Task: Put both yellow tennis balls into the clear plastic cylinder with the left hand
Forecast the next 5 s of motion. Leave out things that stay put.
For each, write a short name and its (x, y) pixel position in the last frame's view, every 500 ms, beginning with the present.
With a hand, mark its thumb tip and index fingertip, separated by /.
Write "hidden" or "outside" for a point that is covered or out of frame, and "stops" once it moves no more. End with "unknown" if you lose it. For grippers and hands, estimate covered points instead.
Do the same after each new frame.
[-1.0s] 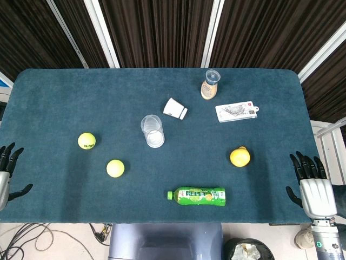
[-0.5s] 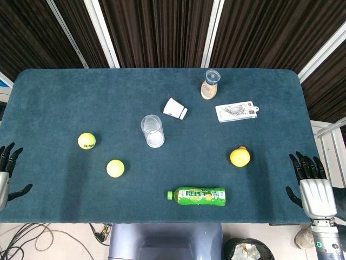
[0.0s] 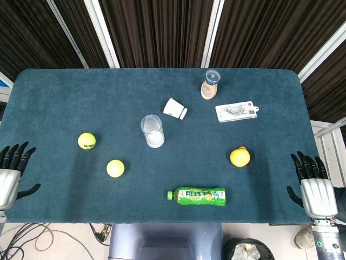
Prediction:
yellow tennis ball: (115, 168) (115, 168) (115, 168) (115, 169) (114, 169) (117, 154) (131, 133) (147, 125) (153, 125) (154, 134) (155, 138)
left robot hand: (40, 185)/(35, 148) (74, 180)/(84, 146) (102, 181)/(118, 152) (111, 182)/(128, 157) (111, 181)/(125, 160) (115, 165)/(128, 145) (129, 143)/(141, 122) (146, 136)/(158, 114) (152, 133)/(163, 109) (143, 133)/(153, 105) (111, 138)/(121, 111)
right robot hand: (288, 187)/(291, 154) (290, 187)/(294, 154) (291, 186)/(296, 154) (293, 186)/(299, 153) (294, 186)/(300, 153) (294, 185)/(300, 153) (294, 186)/(300, 153) (295, 185)/(301, 153) (296, 185)/(303, 152) stops

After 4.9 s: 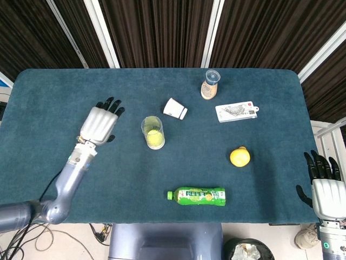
yellow tennis ball: (86, 141) (86, 141) (86, 141) (86, 141) (85, 142) (96, 133) (131, 121) (149, 123) (155, 129) (152, 130) (152, 131)
left robot hand: (114, 136)/(124, 109) (100, 146)/(108, 119) (90, 152)/(98, 127) (89, 154)/(97, 130) (87, 152)/(94, 132) (97, 143)/(103, 122) (131, 133)/(139, 111) (149, 133)/(158, 111) (145, 134)/(157, 109) (128, 136)/(138, 108) (79, 159)/(85, 129)

